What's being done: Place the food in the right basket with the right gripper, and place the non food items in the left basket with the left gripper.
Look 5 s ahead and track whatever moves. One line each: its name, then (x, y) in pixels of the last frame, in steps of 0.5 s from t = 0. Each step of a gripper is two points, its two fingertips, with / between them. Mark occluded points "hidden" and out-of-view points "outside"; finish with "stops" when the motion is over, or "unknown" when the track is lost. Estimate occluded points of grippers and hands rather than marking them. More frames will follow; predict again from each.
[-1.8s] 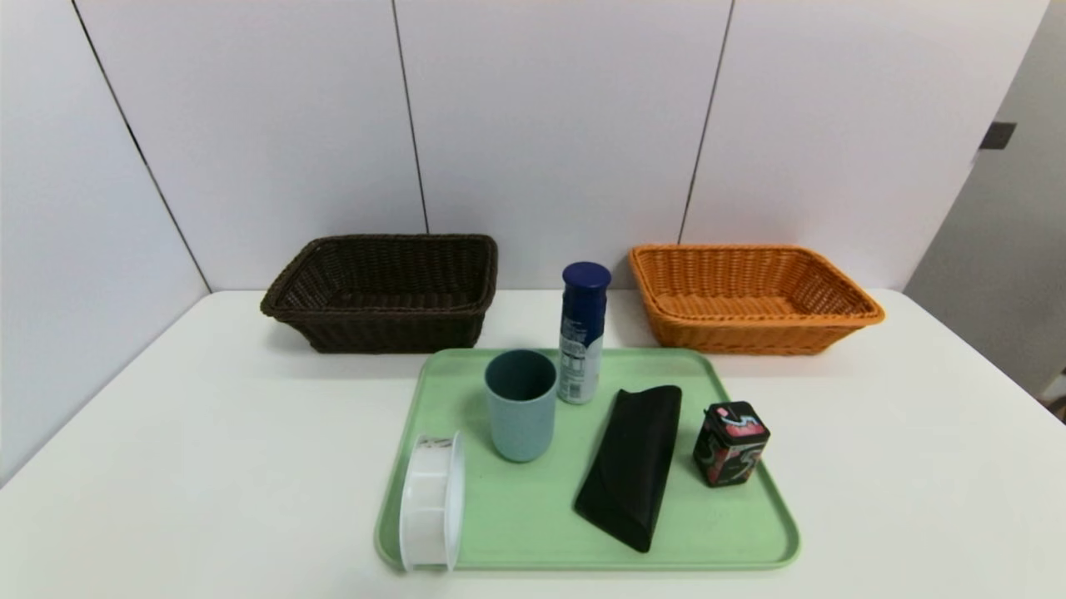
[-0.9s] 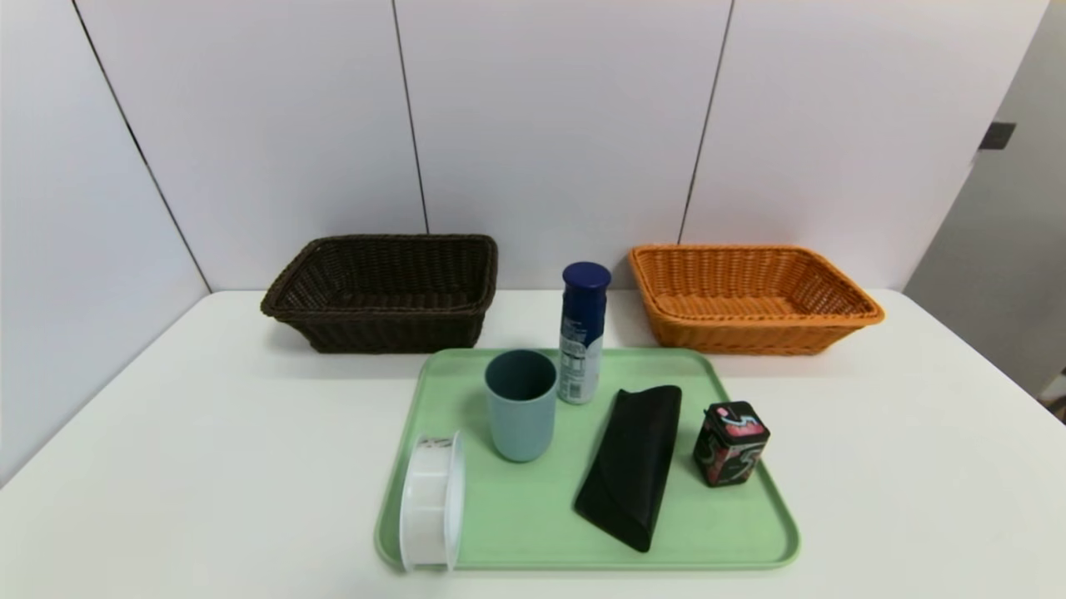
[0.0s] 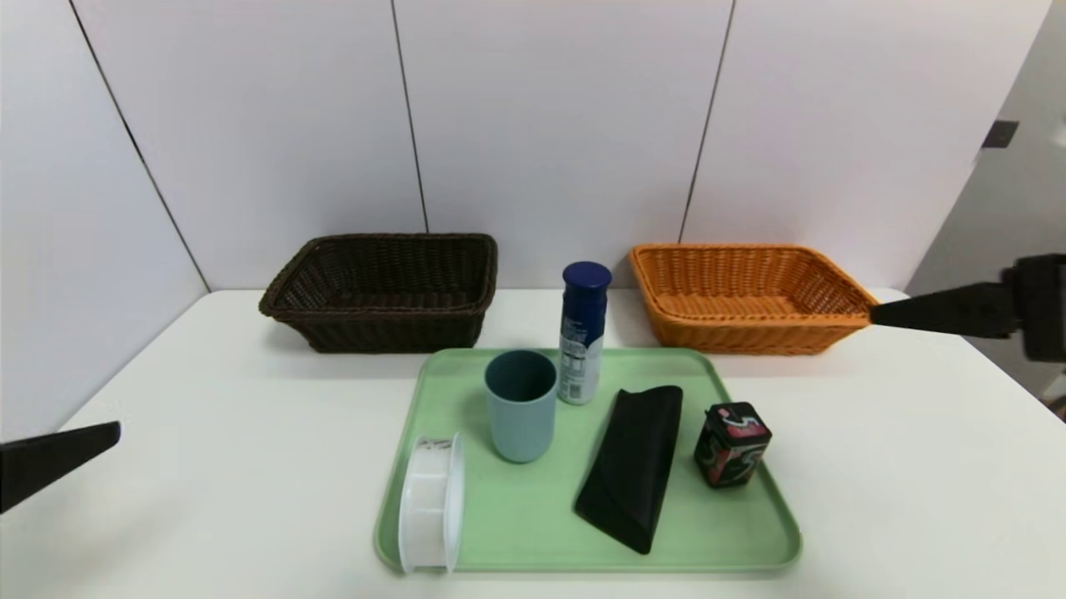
black and red gum container: (731, 444) (731, 444) (731, 444) (731, 444) (731, 444) (731, 444) (731, 444) (732, 445) (735, 420) (738, 371) (728, 287)
robot's left gripper: (1, 414)/(118, 420) (102, 427)/(206, 436) (181, 393)/(276, 400) (206, 395)/(302, 399) (209, 399)/(305, 404) (207, 402)/(303, 408) (201, 400)/(298, 406) (197, 397)/(294, 402) (194, 397)/(291, 402) (194, 403)/(291, 409) (194, 411)/(292, 414)
robot's right gripper: (868, 319)/(962, 318) (740, 358)/(830, 348) (723, 385)/(809, 371) (721, 417)/(811, 402) (698, 435)/(785, 423) (693, 443)/(780, 431) (688, 445)/(774, 432) (711, 444)/(756, 437) (715, 445)/(753, 439) (717, 366)/(756, 373) (724, 204)/(755, 222)

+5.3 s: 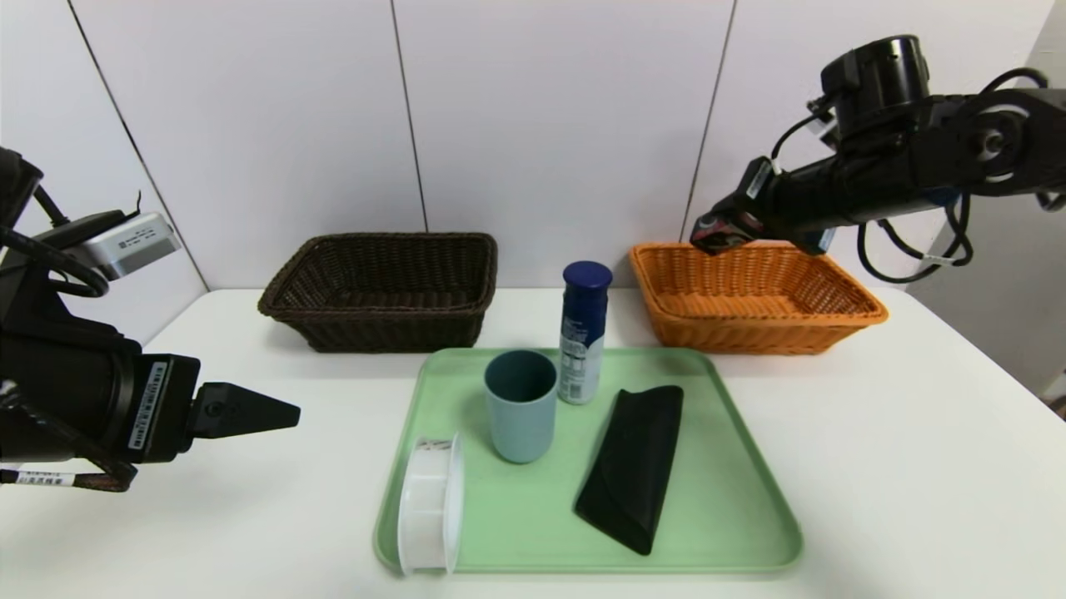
black and red gum container: (721, 230) (715, 263) (700, 287) (688, 299) stops
robot's left gripper: (195, 408)/(293, 411) (199, 409)/(296, 412) (199, 409)/(297, 412) (194, 407)/(291, 410) (209, 385)/(303, 389) (250, 401)/(342, 419) (288, 425)/(404, 446) (338, 438)/(453, 465) (363, 438)/(479, 456) (387, 466)/(496, 482) (396, 479)/(496, 491)
robot's right gripper: (720, 215)/(747, 232) (712, 254)/(736, 269) (706, 259)/(740, 280) (707, 249)/(757, 277) (722, 202)/(790, 233) (798, 233)/(889, 256) (845, 327)/(953, 331) (924, 378)/(1036, 355) (926, 399)/(1035, 365) (936, 397)/(1049, 368) (933, 414)/(1045, 385)

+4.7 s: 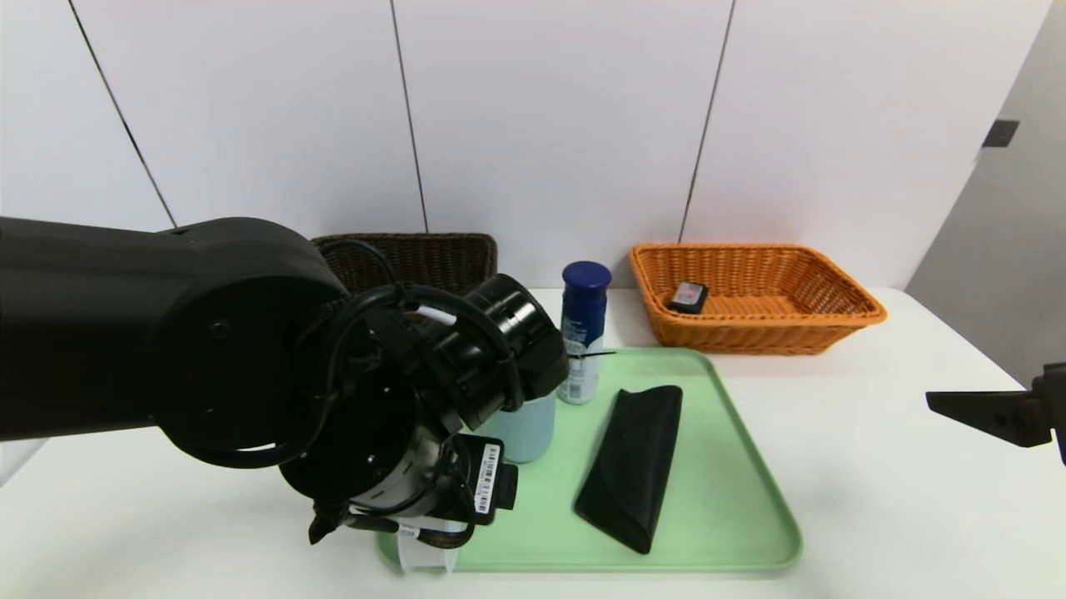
white round plastic spool: (431, 503) (431, 503) (421, 491) (392, 431) (331, 289) (324, 241) (337, 233) (340, 262) (341, 275) (339, 277) (345, 289)
robot's left gripper: (391, 474)/(497, 491) (415, 483)/(480, 491) (425, 487)/(459, 491) (397, 434)/(434, 438) (320, 275)/(355, 274) (320, 237)/(349, 235) (329, 226)/(353, 224) (335, 255)/(357, 254) (334, 267)/(355, 265) (334, 269)/(355, 267) (323, 271)/(369, 268)
robot's right gripper: (936, 402)/(1048, 374) (931, 421)/(1042, 392) (917, 413)/(1026, 385) (916, 415)/(1026, 388) (907, 415)/(1015, 390) (906, 407)/(1014, 386) (907, 404)/(1018, 393) (909, 399)/(1021, 392) (910, 402)/(1023, 395) stops

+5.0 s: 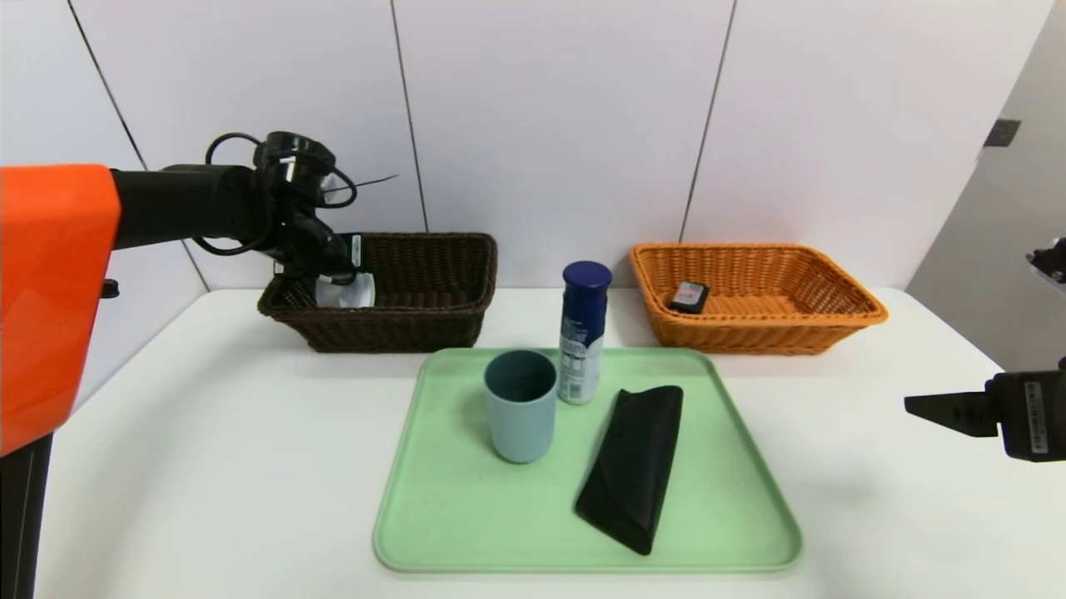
robot's left gripper: (323, 271)/(369, 268) (301, 197)/(366, 191) (332, 233)/(397, 230) (373, 396)/(432, 449) (382, 478)/(432, 586) (411, 433)/(473, 506) (426, 411)/(492, 470) (440, 396)/(505, 451) (447, 396)/(513, 447) (463, 393)/(528, 442) (481, 403)/(545, 457)
robot's right gripper: (913, 407)/(1026, 400) (911, 407)/(1023, 400) (911, 409)/(1024, 405) (901, 376)/(1012, 376) (901, 381)/(1012, 382) (908, 384)/(1021, 386) (917, 391)/(1029, 392) (924, 392)/(1035, 395) (918, 399)/(1028, 406) (912, 403)/(1020, 410) (911, 410)/(1020, 416)

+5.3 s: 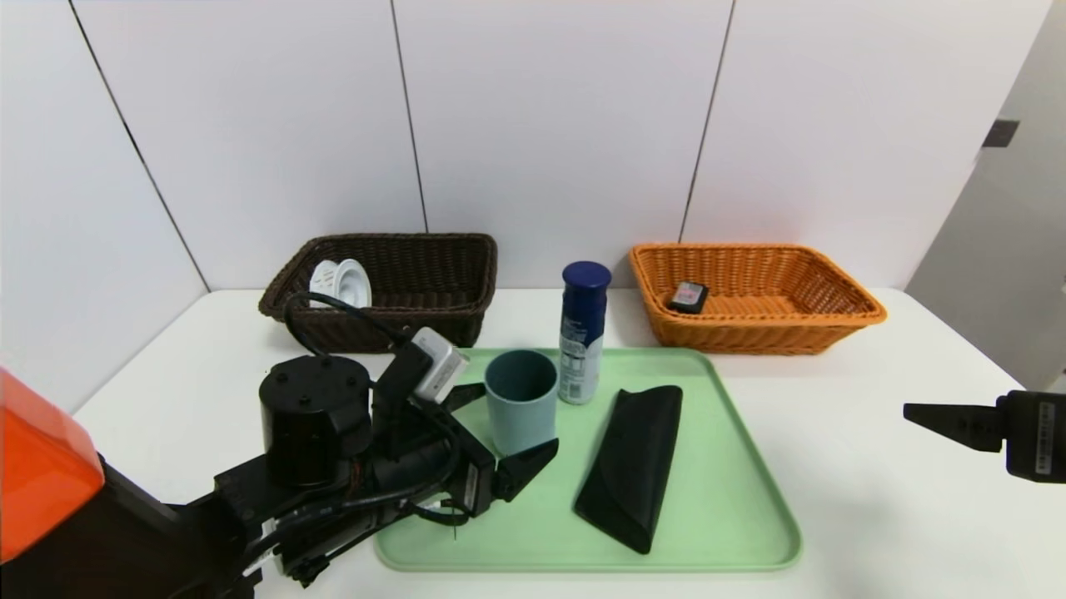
teal cup: (521, 404) (521, 404) (521, 404) (521, 404) (523, 405) (525, 402) (511, 359) (430, 240) (383, 190) (396, 213) (408, 233)
robot's left gripper: (490, 393)/(554, 444) (503, 392)/(566, 439) (516, 384)/(578, 429) (517, 386)/(578, 430) (518, 382)/(579, 426) (527, 389)/(569, 419) (521, 365)/(565, 394) (418, 205)/(469, 216) (352, 163)/(403, 170) (388, 205)/(432, 212) (408, 232)/(447, 235)
robot's right gripper: (911, 414)/(1019, 421) (912, 417)/(1022, 423) (917, 436)/(1027, 441) (920, 443)/(1030, 447) (919, 451)/(1030, 455) stops

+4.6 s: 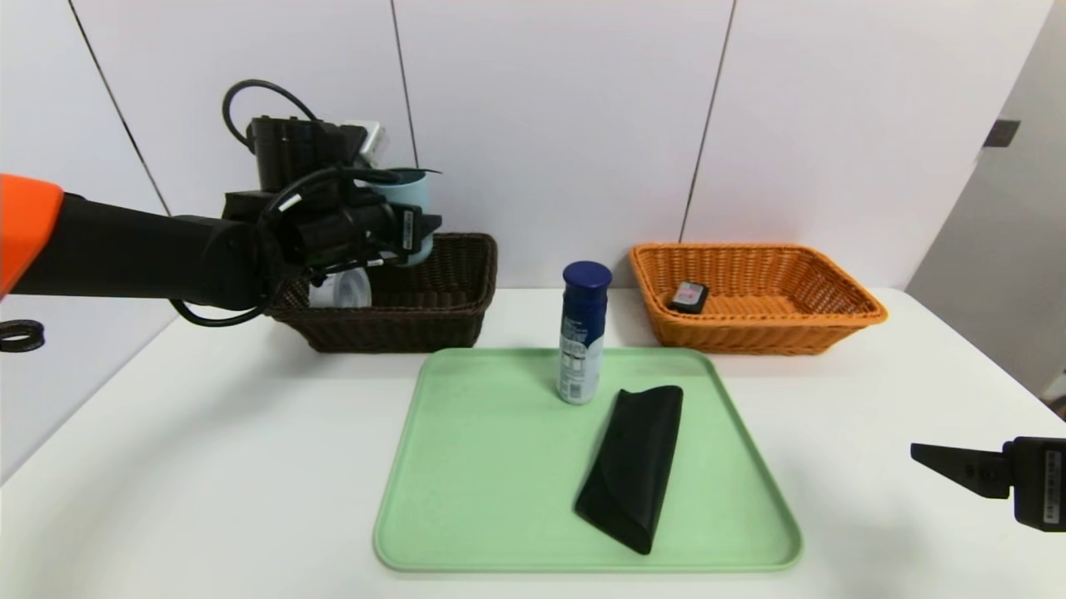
teal cup: (400, 218) (410, 237) (414, 249) (417, 260) (420, 266) (421, 264) (438, 273) (445, 275) (445, 275) hidden hidden
robot's left gripper: (393, 211)/(436, 218) (409, 236)/(448, 239) (409, 247)/(447, 248) (413, 258)/(450, 259) (415, 264)/(452, 266) (415, 260)/(452, 261) (410, 259)/(458, 261) (396, 213)/(454, 212) (433, 235)/(505, 233) (496, 320)/(589, 326) (542, 362)/(649, 366)

